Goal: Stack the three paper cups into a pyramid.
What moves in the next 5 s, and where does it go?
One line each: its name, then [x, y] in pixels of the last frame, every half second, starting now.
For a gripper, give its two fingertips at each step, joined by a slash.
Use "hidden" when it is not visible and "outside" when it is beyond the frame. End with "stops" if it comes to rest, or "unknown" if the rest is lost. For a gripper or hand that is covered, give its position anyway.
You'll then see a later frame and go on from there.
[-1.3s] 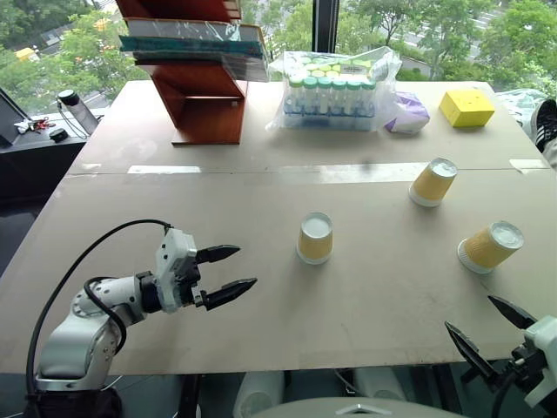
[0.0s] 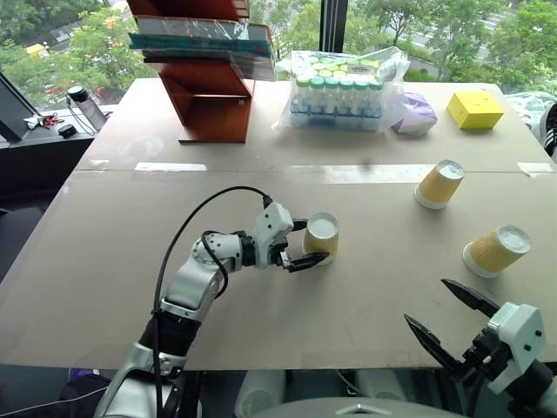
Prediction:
yellow paper cup: [320, 239] [317, 224] [308, 209] [305, 204] [305, 204] [305, 204] [305, 204] [305, 204] [301, 204] stops
yellow paper cup: [496, 252] [494, 250] [492, 249] [496, 245] [498, 241] [496, 243] [505, 252] [513, 258] [445, 234] [369, 211] [338, 205]
yellow paper cup: [440, 185] [438, 184] [435, 182] [434, 182] [434, 182] [434, 182] [434, 182] [434, 182] [430, 180] stops
left gripper: [320, 223]/[330, 254] [304, 225]/[314, 250] [278, 226]/[290, 254] [278, 233]/[286, 270] [287, 240]/[292, 283] [285, 240]/[292, 282] [284, 240]/[292, 281] [286, 236]/[292, 281] [280, 220]/[289, 262] [254, 215]/[269, 251] [232, 219]/[250, 253]
right gripper: [404, 314]/[440, 280] [427, 299]/[472, 274] [453, 281]/[507, 267] [478, 259]/[523, 251] [484, 242]/[518, 234] [477, 240]/[511, 233] [490, 238]/[521, 240] [498, 241]/[528, 245] [428, 220]/[460, 218] [352, 201]/[382, 195] [321, 199]/[349, 191]

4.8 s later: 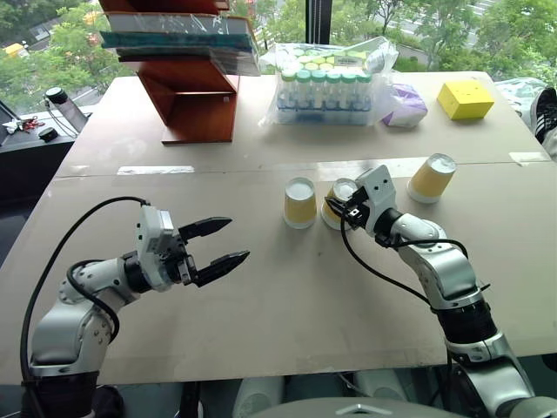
yellow paper cup: [432, 179] [430, 178] [430, 178] [431, 178] [433, 179] [432, 179] [431, 178] [426, 173] [412, 152] [358, 154] [319, 171]
left gripper: [232, 219]/[250, 253] [233, 220]/[251, 253] [237, 222]/[254, 254] [240, 221]/[257, 254] [243, 221]/[260, 254] [252, 211]/[266, 248] [262, 199]/[274, 240] [268, 189]/[278, 233] [258, 192]/[270, 231] [248, 209]/[260, 246] [238, 222]/[251, 259]
right gripper: [325, 198]/[352, 191] [316, 202]/[345, 188] [324, 215]/[352, 186] [343, 216]/[372, 186] [363, 207]/[395, 181] [402, 176]/[440, 160] [410, 173]/[443, 163] [414, 166]/[443, 161] [400, 145]/[430, 141] [346, 153]/[371, 137] [306, 173]/[325, 149]

